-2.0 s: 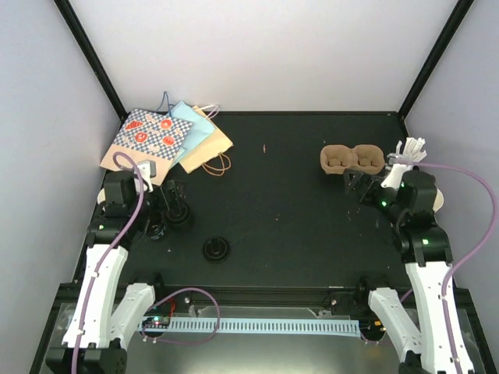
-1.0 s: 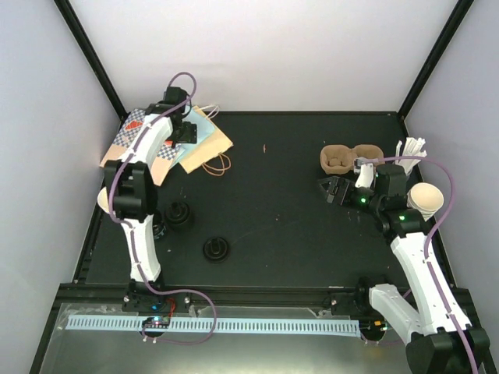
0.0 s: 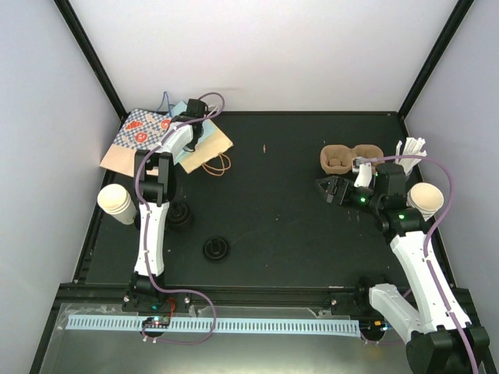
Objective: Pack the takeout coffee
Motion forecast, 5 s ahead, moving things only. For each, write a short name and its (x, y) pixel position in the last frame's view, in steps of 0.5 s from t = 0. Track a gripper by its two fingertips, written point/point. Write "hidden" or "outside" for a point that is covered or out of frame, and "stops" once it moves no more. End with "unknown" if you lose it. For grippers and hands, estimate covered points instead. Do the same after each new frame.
blue checkered paper bag: (147, 144) (148, 143) (159, 115) (210, 152) (244, 179) (248, 185) (251, 177) (252, 169) (261, 164) (272, 167) (273, 165)
left gripper: (182, 147)/(192, 149) (181, 140)/(186, 141) (180, 119)/(184, 120) (208, 146)/(208, 149) (228, 168)/(225, 171) (231, 176)/(228, 179) (227, 171)/(224, 174) (227, 169)/(224, 172) (234, 167)/(232, 170) (243, 172)/(241, 175) (246, 172)/(244, 175)
right gripper: (316, 181)/(320, 195) (315, 179)/(320, 193) (317, 174)/(322, 189) (317, 176)/(321, 189) (309, 180)/(312, 191) (290, 180)/(291, 191) (291, 159)/(292, 173) (300, 162)/(299, 173) (287, 176)/(290, 186) (285, 174)/(289, 182) (280, 173)/(284, 179)

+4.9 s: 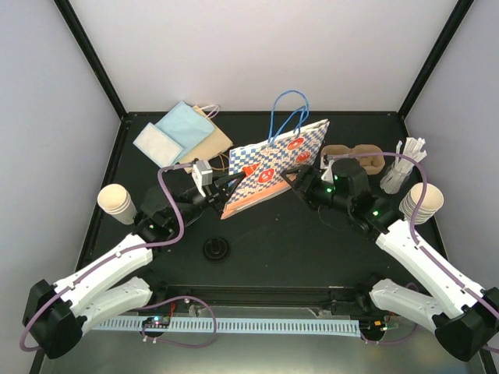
blue checkered paper bag: (273, 165) (274, 164) (277, 165) (274, 168) (271, 176) (273, 187) (275, 190) (277, 188) (275, 183) stops
left gripper: (246, 172)/(244, 175) (246, 173)/(244, 176) (246, 173)/(244, 176) (245, 171)/(242, 175) (238, 178)/(237, 184) (212, 172)/(214, 186) (209, 177)/(211, 191) (219, 187)/(217, 197) (226, 197)/(223, 204) (226, 183)/(226, 194) (223, 174)/(223, 188)
right gripper: (280, 173)/(284, 179) (279, 174)/(282, 179) (279, 185)/(281, 189) (284, 190)/(285, 193) (294, 192)/(294, 196) (305, 192)/(305, 196) (309, 192)/(308, 196) (309, 191)/(308, 195) (312, 186)/(311, 190) stops

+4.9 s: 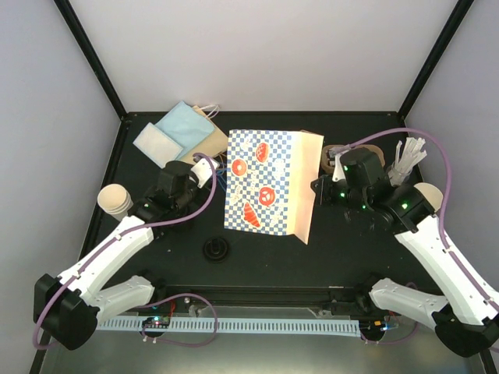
blue checkered paper bag: (271, 184) (273, 185) (275, 185) (279, 183) (282, 182) (280, 182) (279, 181) (281, 182) (287, 187) (292, 182) (290, 182)
left gripper: (223, 175)/(223, 188) (220, 173)/(220, 187) (218, 177)/(217, 192) (219, 179)/(219, 193) (222, 177)/(228, 188) (226, 171)/(227, 186) (226, 167)/(224, 184) (217, 164)/(216, 181) (206, 166)/(205, 181) (207, 167)/(206, 181) (213, 171)/(218, 184)
right gripper: (311, 183)/(311, 187) (314, 185)/(314, 189) (317, 184)/(317, 188) (319, 183)/(319, 187) (321, 182)/(321, 186) (320, 183)/(320, 187) (319, 183)/(319, 187) (322, 184)/(322, 188) (329, 188)/(329, 192) (333, 185)/(333, 188) (332, 183)/(332, 187)

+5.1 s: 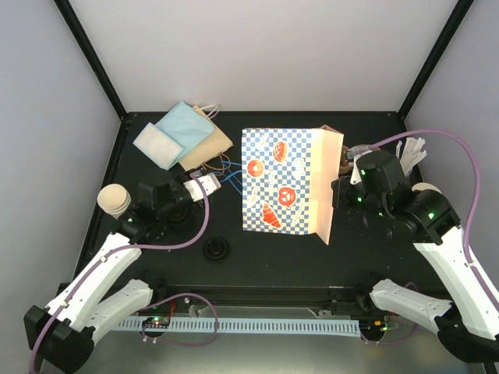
blue checkered paper bag: (289, 182) (289, 180) (289, 179) (288, 178) (274, 185) (236, 204) (247, 208) (245, 207) (245, 207) (246, 208) (268, 191)
left gripper: (214, 172)/(220, 184) (217, 165)/(224, 175) (216, 160)/(224, 170) (209, 158)/(216, 169) (194, 168)/(192, 182) (189, 172)/(188, 176) (202, 174)/(201, 177) (210, 171)/(209, 173) (211, 171)/(210, 173) (210, 173)/(209, 175) (200, 172)/(199, 174)
right gripper: (331, 183)/(331, 187) (330, 182)/(330, 186) (330, 182)/(330, 186) (330, 184)/(329, 188) (325, 193)/(325, 198) (330, 199)/(329, 206) (311, 200)/(313, 210) (282, 195)/(286, 212) (258, 199)/(264, 217) (263, 199)/(269, 216) (305, 190)/(306, 195)

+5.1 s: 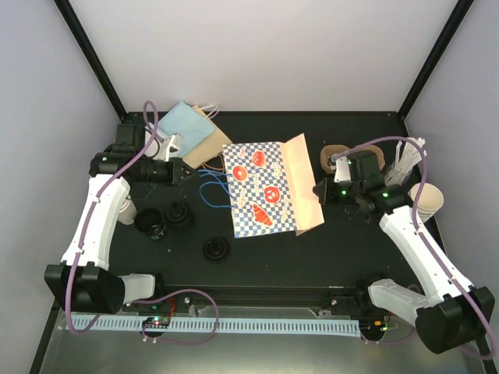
blue checkered paper bag: (272, 188) (273, 190) (277, 189) (287, 198) (289, 197) (290, 176) (288, 172) (283, 174) (279, 173) (275, 174) (274, 174)
left gripper: (198, 171)/(197, 174) (193, 171)/(193, 174) (191, 171)/(190, 173) (192, 168)/(191, 170) (220, 186)/(219, 194) (216, 185)/(213, 193) (216, 185)/(222, 199) (216, 186)/(224, 201) (217, 184)/(223, 198) (215, 180)/(220, 194) (213, 178)/(219, 192)
right gripper: (313, 188)/(313, 191) (316, 193)/(316, 196) (321, 193)/(321, 196) (323, 197)/(323, 201) (322, 195)/(322, 198) (324, 178)/(324, 181) (323, 174)/(323, 177) (319, 175)/(319, 178) (317, 175)/(317, 178) stops

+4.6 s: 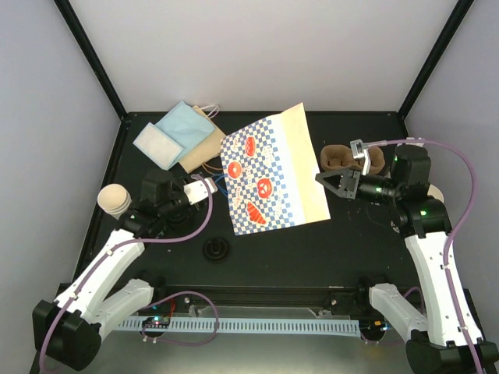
blue checkered paper bag: (274, 174) (273, 174) (273, 174) (274, 172) (272, 171) (271, 178) (268, 189) (258, 197) (247, 205) (237, 211) (245, 206)
left gripper: (214, 179)/(220, 193) (213, 178)/(218, 192) (212, 177)/(218, 191) (209, 176)/(213, 189) (212, 183)/(213, 191) (217, 188)/(216, 191) (219, 184)/(218, 187) (224, 175)/(223, 178) (228, 165)/(227, 168) (230, 160)/(230, 163) (242, 162)/(241, 165)
right gripper: (315, 176)/(315, 179) (315, 177)/(315, 180) (315, 177)/(315, 180) (316, 176)/(316, 179) (315, 172)/(315, 175) (315, 177)/(315, 180) (316, 188)/(316, 191) (315, 192)/(316, 198) (314, 197)/(315, 205) (305, 190)/(307, 200) (288, 180)/(292, 188)

